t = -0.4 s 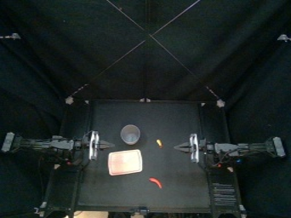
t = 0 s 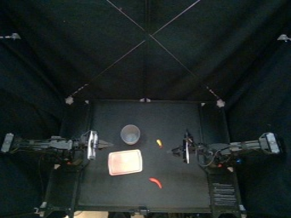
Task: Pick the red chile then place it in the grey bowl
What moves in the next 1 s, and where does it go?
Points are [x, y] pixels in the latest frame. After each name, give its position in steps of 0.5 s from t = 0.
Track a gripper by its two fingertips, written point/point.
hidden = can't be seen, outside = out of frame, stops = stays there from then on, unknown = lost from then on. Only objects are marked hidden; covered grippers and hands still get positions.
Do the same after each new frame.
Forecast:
right gripper: [166, 152]/[166, 153] [162, 173]/[166, 176] [151, 180]/[161, 186]

